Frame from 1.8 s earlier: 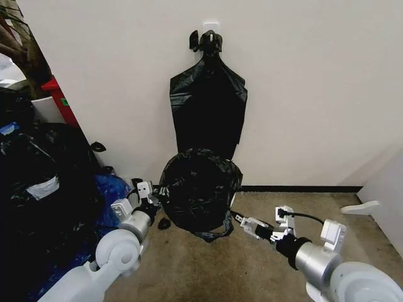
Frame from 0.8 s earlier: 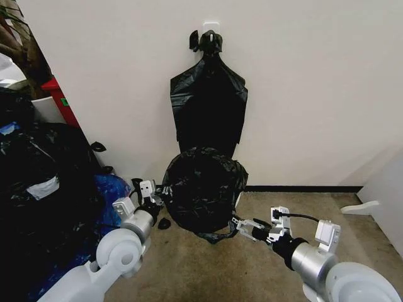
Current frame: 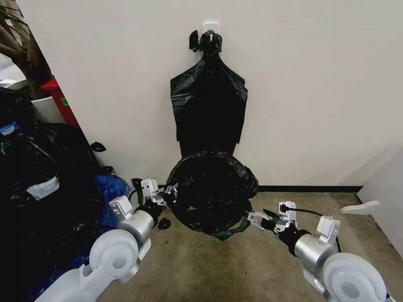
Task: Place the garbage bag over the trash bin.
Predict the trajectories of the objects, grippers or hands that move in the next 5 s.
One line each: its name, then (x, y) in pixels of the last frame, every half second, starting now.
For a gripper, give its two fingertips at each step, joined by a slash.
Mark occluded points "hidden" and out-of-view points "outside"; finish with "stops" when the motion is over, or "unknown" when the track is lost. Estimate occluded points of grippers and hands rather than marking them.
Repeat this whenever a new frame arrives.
black garbage bag: (212, 194) (213, 193) (210, 193) (206, 191) (207, 190) (202, 188) (202, 186) (205, 182) (210, 179) (201, 182) (203, 192)
pale round trash bin: (210, 196) (212, 194) (209, 194) (205, 193) (206, 192) (202, 189) (202, 187) (205, 184) (212, 182) (201, 185) (204, 194)
robot's left gripper: (177, 179)/(177, 179) (177, 176)/(178, 175) (176, 180)/(176, 180) (173, 181)/(173, 181) (173, 178)/(173, 178) (168, 177)/(169, 177) (169, 179)/(170, 179) (171, 177)/(171, 177) (177, 175)/(177, 175) (170, 177)/(170, 177) (168, 178)/(168, 178)
robot's right gripper: (263, 209)/(243, 205) (262, 210)/(243, 207) (257, 209)/(236, 207) (255, 214)/(234, 210) (255, 216)/(233, 213) (256, 216)/(237, 213) (252, 213)/(232, 209) (259, 212)/(241, 208) (266, 219)/(249, 215) (266, 223)/(245, 224) (269, 188)/(243, 191)

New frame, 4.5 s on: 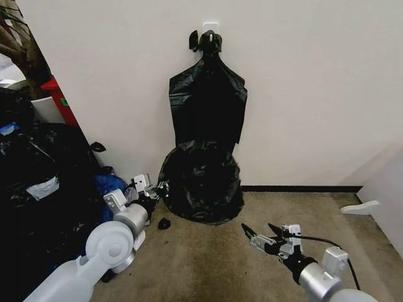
black garbage bag: (201, 182) (203, 192) (213, 196) (225, 198) (233, 208) (232, 209) (228, 210) (231, 209) (231, 211) (232, 214) (233, 218)
pale round trash bin: (201, 185) (204, 194) (213, 198) (224, 200) (232, 209) (231, 211) (228, 212) (230, 210) (230, 212) (232, 215) (233, 218)
robot's left gripper: (170, 177)/(170, 177) (168, 178)/(168, 178) (191, 182)/(191, 182) (197, 181)/(198, 181) (200, 185)/(200, 185) (199, 187)/(199, 187) (194, 187)/(194, 187) (196, 185)/(196, 185) (194, 186)/(195, 186) (193, 189)/(193, 189) (198, 192)/(198, 192)
robot's right gripper: (266, 223)/(245, 224) (269, 188)/(243, 191) (226, 190)/(213, 193) (220, 190)/(220, 190) (224, 197)/(224, 197) (225, 198)/(225, 198) (218, 202)/(218, 202) (221, 203)/(221, 203) (222, 207)/(222, 207) (217, 201)/(217, 201) (221, 195)/(221, 195)

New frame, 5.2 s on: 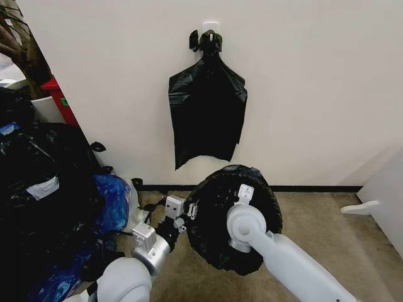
black garbage bag: (234, 219) (229, 213) (226, 209) (228, 210) (230, 211) (227, 210) (226, 209) (228, 210) (230, 211) (229, 211) (223, 209)
pale round trash bin: (233, 220) (229, 214) (226, 210) (227, 211) (229, 212) (227, 211) (226, 210) (227, 211) (229, 213) (229, 213) (223, 210)
robot's left gripper: (198, 192)/(199, 192) (191, 189)/(192, 189) (191, 184)/(192, 184) (192, 185)/(192, 185) (195, 185)/(195, 185) (191, 186)/(191, 186) (191, 184)/(191, 184) stops
robot's right gripper: (222, 195)/(221, 195) (206, 202)/(205, 202) (207, 211)/(206, 211) (212, 196)/(212, 196) (219, 196)/(219, 196) (212, 196)/(212, 196) (225, 197)/(225, 197) (221, 195)/(221, 195) (216, 188)/(216, 188) (212, 192)/(212, 192) (206, 200)/(206, 200)

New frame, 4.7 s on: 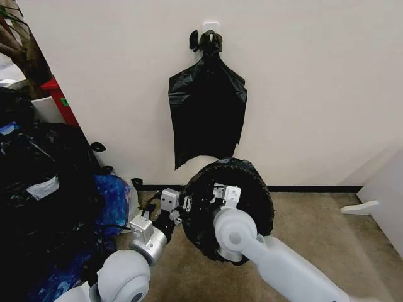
black garbage bag: (228, 211) (220, 207) (211, 203) (208, 205) (208, 205) (209, 206) (216, 210) (221, 211) stops
pale round trash bin: (227, 212) (219, 209) (211, 205) (209, 206) (208, 207) (209, 208) (216, 211) (221, 213) stops
robot's left gripper: (192, 185)/(193, 185) (193, 184)/(193, 184) (181, 183)/(182, 183) (176, 184)/(177, 184) (179, 181)/(179, 181) (181, 179)/(181, 179) (186, 181)/(187, 181) (191, 180)/(191, 181) (188, 181)/(188, 181) (191, 183)/(192, 183) (192, 183)/(193, 183)
robot's right gripper: (205, 198)/(205, 198) (207, 198)/(207, 198) (200, 201)/(197, 201) (224, 177)/(206, 183) (249, 158)/(233, 153) (246, 173)/(231, 167) (254, 171)/(239, 165) (260, 173)/(245, 168) (253, 169)/(237, 166) (254, 172)/(238, 169) (255, 173)/(239, 169)

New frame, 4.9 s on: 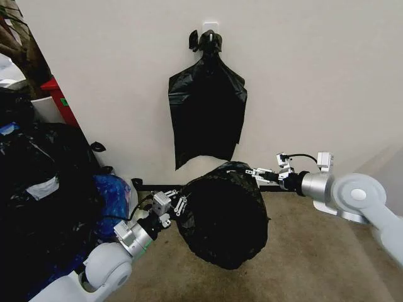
black garbage bag: (223, 215) (211, 204) (199, 193) (201, 193) (203, 193) (205, 192) (209, 191) (206, 195) (202, 197) (211, 215) (218, 229)
pale round trash bin: (223, 217) (211, 206) (200, 194) (202, 194) (204, 194) (208, 194) (212, 194) (208, 197) (203, 199) (211, 217) (218, 230)
robot's left gripper: (193, 183)/(194, 183) (188, 183)/(188, 183) (168, 182)/(168, 182) (169, 195)/(169, 195) (172, 199)/(172, 199) (175, 199)/(175, 199) (179, 199)/(179, 199) (176, 198)/(177, 198) (171, 195)/(172, 195) (180, 211)/(180, 211) (189, 222)/(190, 222)
robot's right gripper: (257, 173)/(241, 169) (253, 168)/(237, 164) (267, 176)/(254, 169) (264, 203)/(252, 194) (259, 218)/(244, 208) (260, 223)/(246, 213) (263, 222)/(249, 211) (262, 225)/(246, 219) (269, 202)/(248, 196) (270, 200)/(249, 194) (272, 201)/(252, 195)

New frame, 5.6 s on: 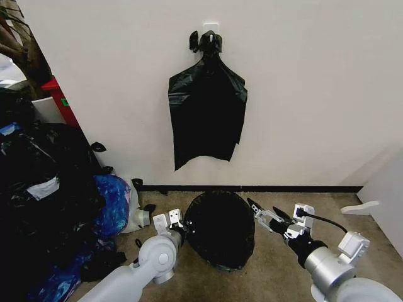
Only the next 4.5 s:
black garbage bag: (219, 230) (225, 229) (227, 228) stops
robot's left gripper: (191, 223)/(191, 223) (188, 222)/(198, 220) (175, 219)/(195, 214) (170, 218)/(191, 212) (177, 219)/(198, 216) (180, 218)/(200, 217) (179, 216)/(198, 214) (182, 217)/(202, 215) (184, 217)/(204, 215) (185, 216)/(205, 213)
robot's right gripper: (271, 205)/(250, 199) (269, 204)/(248, 198) (267, 202)/(247, 196) (265, 201)/(245, 195) (266, 205)/(246, 199) (259, 210)/(239, 206) (237, 210)/(215, 219) (212, 227)/(192, 244) (214, 230)/(195, 246) (210, 237)/(190, 256)

